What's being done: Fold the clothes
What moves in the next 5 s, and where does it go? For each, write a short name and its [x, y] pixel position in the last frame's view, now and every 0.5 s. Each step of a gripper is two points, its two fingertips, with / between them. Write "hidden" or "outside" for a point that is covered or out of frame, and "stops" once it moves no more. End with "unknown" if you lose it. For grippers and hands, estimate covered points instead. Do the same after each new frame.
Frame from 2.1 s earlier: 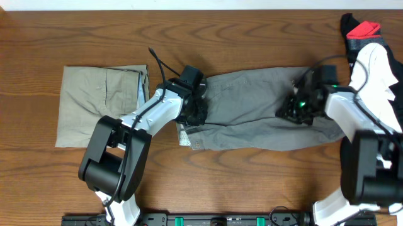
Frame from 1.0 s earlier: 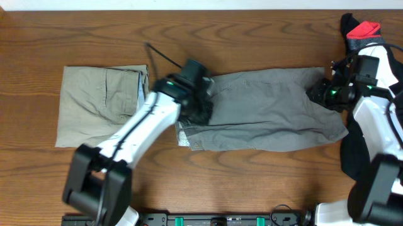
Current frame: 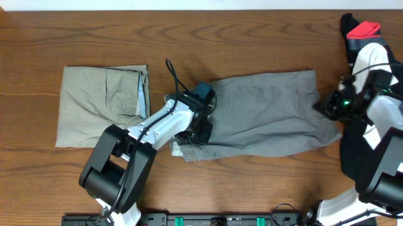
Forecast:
robot's left gripper: [197, 140]/[201, 141] [197, 140]/[201, 141] [191, 135]/[195, 136] [213, 86]/[220, 88] [213, 104]/[220, 105] [204, 101]/[212, 102] [169, 90]/[180, 90] [168, 126]/[181, 123] [177, 138]/[194, 132] [192, 141]/[198, 139] [174, 143]/[174, 143]
robot's right gripper: [311, 108]/[311, 108] [329, 116]/[330, 117] [336, 115]/[336, 115] [302, 98]/[303, 98] [242, 118]/[243, 118] [258, 145]/[259, 145] [266, 133]/[269, 134] [259, 110]/[274, 110] [260, 111]/[274, 111] [261, 111]/[273, 111] [269, 109]/[279, 110]

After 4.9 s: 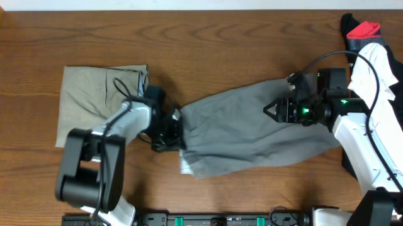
dark gray shorts: [257, 126] [237, 118] [222, 112] [230, 116] [243, 123] [246, 125] [246, 126] [249, 124] [249, 124] [250, 126] [253, 126]
robot's left gripper: [184, 148]/[185, 148] [150, 102]/[151, 102] [194, 90]/[195, 90] [228, 100]/[229, 100] [246, 114]/[246, 114] [246, 116]/[246, 116] [245, 116]/[245, 117] [258, 120]/[259, 120] [265, 132]/[278, 135] [242, 124]/[258, 129] [205, 115]/[219, 119]
robot's right gripper: [265, 110]/[277, 110] [279, 105]/[289, 108] [283, 111]/[294, 116] [289, 116]/[301, 122] [291, 117]/[304, 124] [286, 117]/[291, 120] [280, 124]/[283, 125] [280, 123]/[281, 124] [279, 123]/[281, 124] [288, 126]/[295, 131] [287, 112]/[301, 118]

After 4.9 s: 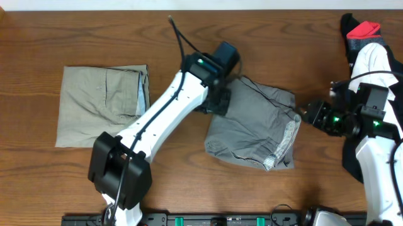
dark gray shorts: [253, 126] [253, 126] [266, 117] [266, 117] [266, 117] [267, 122] [267, 122] [270, 123] stops
robot's left gripper: [206, 108]/[221, 111] [201, 140]/[214, 145] [205, 145]/[208, 146] [209, 126]/[215, 129] [223, 124]/[227, 126] [222, 136]/[226, 138] [221, 102]/[234, 107] [241, 136]/[245, 138] [228, 158]/[232, 160] [213, 107]/[234, 113] [217, 113]/[236, 116]
robot's right gripper: [295, 108]/[307, 115] [281, 123]/[291, 127] [299, 110]/[312, 114] [300, 107]/[309, 110] [269, 141]/[272, 142] [290, 153]/[296, 155] [290, 130]/[290, 130] [284, 120]/[284, 120] [314, 110]/[314, 110] [309, 100]/[319, 108] [296, 116]/[309, 124]

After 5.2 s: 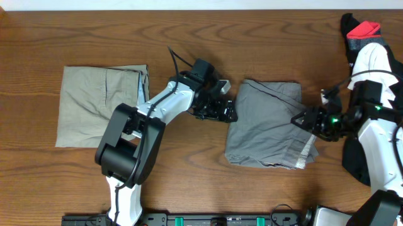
dark gray shorts: [271, 125] [274, 125] [276, 126] [265, 125] [193, 96] [136, 90] [123, 84] [120, 75] [106, 84] [92, 96] [83, 101]
folded khaki shorts: [103, 105] [103, 105] [103, 105] [103, 105] [103, 105] [100, 107] [93, 110] [86, 112] stops
robot's left gripper: [219, 117]/[238, 120] [238, 127]/[257, 134] [245, 130]/[260, 135] [249, 136]/[249, 136] [184, 85]/[184, 85] [115, 89]/[116, 89] [90, 95]/[91, 95] [103, 68]/[104, 68] [59, 101]/[76, 93] [35, 108]/[64, 90] [58, 99]/[58, 99]
robot's right gripper: [291, 121]/[303, 127] [285, 137]/[296, 140] [285, 140]/[292, 143] [287, 141]/[293, 143] [309, 109]/[318, 112] [309, 112]/[317, 115] [309, 110]/[318, 113] stops

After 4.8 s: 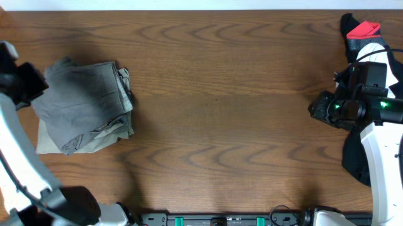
dark gray shorts: [82, 103] [85, 98] [90, 94] [103, 92] [111, 91] stops
folded khaki shorts: [85, 112] [90, 108] [96, 105] [105, 101] [110, 99] stops
robot's left gripper: [41, 87]/[42, 86] [79, 119]/[79, 119] [101, 107]/[101, 106] [100, 107]/[109, 104] [74, 69]/[102, 63] [86, 108]/[128, 106] stops
robot's right gripper: [309, 108]/[318, 112] [309, 109]/[318, 113] [309, 109]/[318, 113] [309, 109]/[318, 113] [303, 97]/[321, 103] [305, 109]/[343, 100] [305, 131]/[345, 122] stops

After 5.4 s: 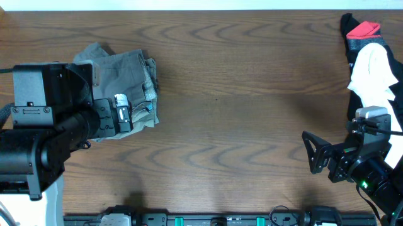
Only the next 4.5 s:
robot's right gripper: [304, 133]/[344, 125] [304, 133]/[344, 125] [307, 135]/[347, 128] [312, 132]/[355, 128] [293, 144]/[329, 139] [289, 148]/[323, 143] [284, 150]/[316, 146] stops

